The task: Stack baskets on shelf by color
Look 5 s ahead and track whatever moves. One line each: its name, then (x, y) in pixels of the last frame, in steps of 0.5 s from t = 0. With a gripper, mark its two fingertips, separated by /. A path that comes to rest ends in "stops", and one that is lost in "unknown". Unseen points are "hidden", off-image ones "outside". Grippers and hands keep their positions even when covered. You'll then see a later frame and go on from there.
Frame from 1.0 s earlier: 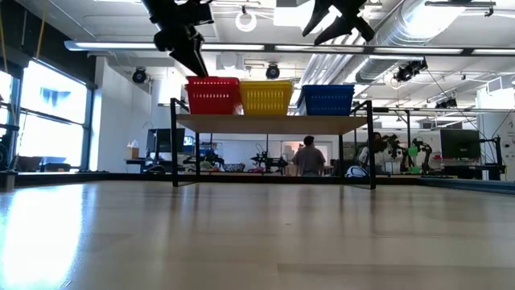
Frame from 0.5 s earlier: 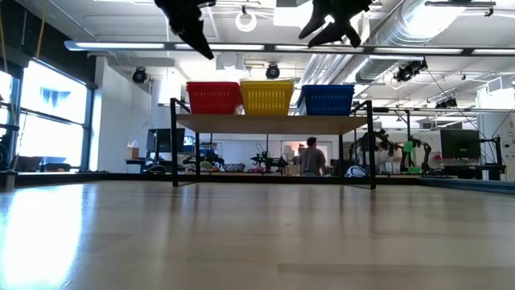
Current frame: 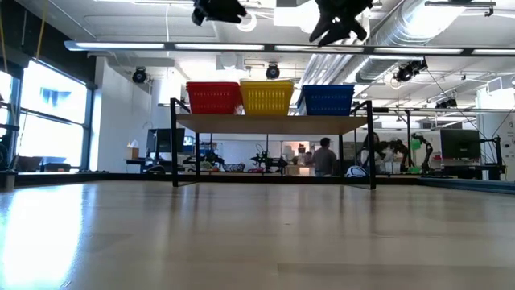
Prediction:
robot's left gripper: (239, 22)/(244, 17) (241, 21)/(247, 12) (221, 23)/(225, 12) (196, 5)/outside outside outside outside (160, 9)/outside (133, 22)/(124, 5) (134, 56)/(124, 41) (134, 69)/(125, 55)
robot's right gripper: (310, 40)/(316, 44) (325, 63)/(333, 66) (338, 65)/(346, 68) (320, 66)/(327, 69) (319, 88)/(327, 91) (319, 87)/(327, 90) (312, 63)/(319, 66) (297, 26)/(304, 32) (293, 6)/(301, 14) outside outside

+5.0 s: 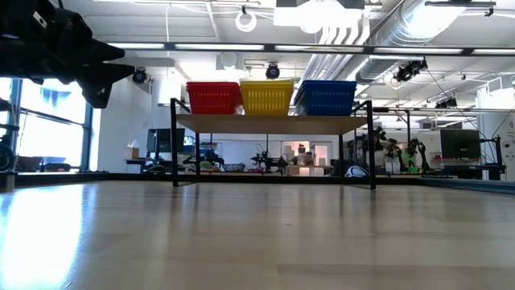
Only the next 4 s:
robot's right gripper: outside outside/(391, 11) (397, 39)/(392, 52) (409, 54)/(402, 67) (404, 73)/(398, 85) stops

